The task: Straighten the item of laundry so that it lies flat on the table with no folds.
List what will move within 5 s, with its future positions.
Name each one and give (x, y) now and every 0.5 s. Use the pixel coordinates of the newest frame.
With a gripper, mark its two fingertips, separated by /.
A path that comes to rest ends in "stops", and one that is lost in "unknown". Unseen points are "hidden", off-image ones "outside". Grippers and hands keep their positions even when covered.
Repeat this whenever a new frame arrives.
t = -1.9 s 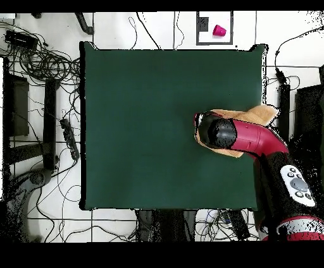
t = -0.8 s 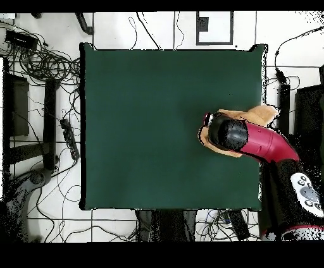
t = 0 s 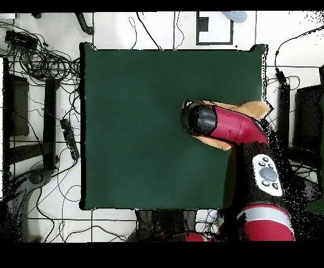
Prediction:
tan towel: (224, 122) (214, 116) (203, 112) (196, 110) (190, 109) (184, 108) (179, 106) stops
gripper: (201, 107)/(201, 107) (192, 99)/(192, 99) (181, 97)/(181, 97) (171, 98)/(171, 98) (164, 97)/(164, 97) (161, 95)/(161, 95) (153, 87)/(154, 88) (148, 83)/(157, 88) (161, 73)/(170, 79) (211, 76)/(218, 85) (223, 90)/(231, 97)

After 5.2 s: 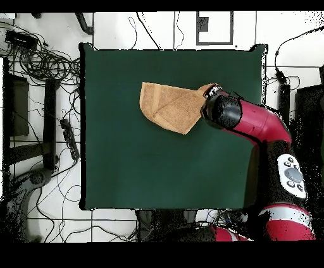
gripper: (219, 90)/(227, 97) (210, 88)/(218, 94) (214, 88)/(222, 95) (225, 92)/(232, 99) (230, 97)/(238, 103) (225, 98)/(232, 104) (224, 99)/(231, 106) (225, 94)/(232, 100) (225, 93)/(232, 99) (226, 93)/(232, 99) (239, 89)/(246, 96)

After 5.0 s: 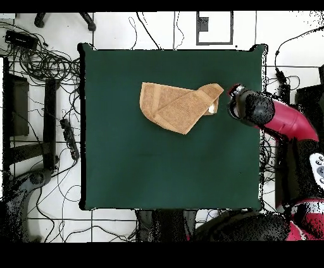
gripper: (240, 89)/(247, 96) (252, 86)/(259, 94) (251, 85)/(258, 92) (241, 85)/(249, 92) (230, 84)/(238, 91) (225, 82)/(233, 89) (224, 81)/(232, 88) (221, 82)/(229, 89) (217, 80)/(225, 86) (217, 80)/(217, 80) (217, 80)/(217, 80)

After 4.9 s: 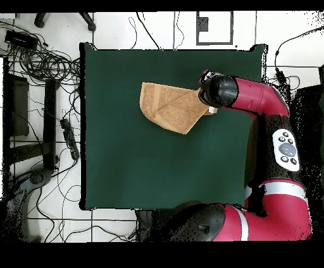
gripper: (217, 80)/(217, 80) (215, 78)/(224, 84) (215, 80)/(224, 86) (210, 87)/(218, 93) (210, 87)/(218, 92) (210, 87)/(218, 92) (210, 87)/(218, 92) (215, 91)/(223, 97) (220, 95)/(228, 101) (221, 96)/(229, 102) (223, 100)/(230, 106)

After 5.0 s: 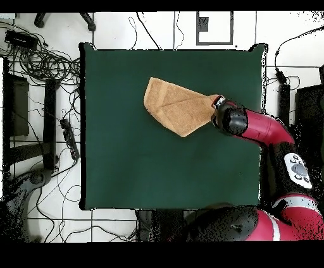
gripper: (223, 100)/(230, 106) (231, 108)/(238, 114) (231, 110)/(238, 117) (227, 108)/(235, 114) (223, 106)/(230, 112) (225, 103)/(233, 109) (244, 104)/(244, 104) (282, 128)/(282, 128) (322, 157)/(322, 157) (310, 154)/(310, 154) (297, 143)/(300, 146)

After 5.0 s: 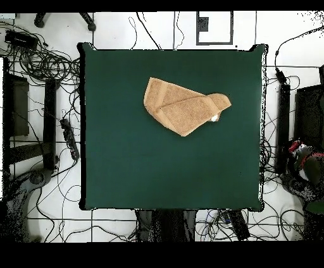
gripper: (297, 143)/(300, 146) (291, 138)/(299, 145) (288, 137)/(296, 143) (283, 131)/(292, 137) (276, 124)/(286, 130) (268, 123)/(278, 128) (256, 129)/(266, 133) (248, 132)/(258, 136) (248, 134)/(257, 138) (239, 141)/(247, 145) (234, 138)/(243, 142)

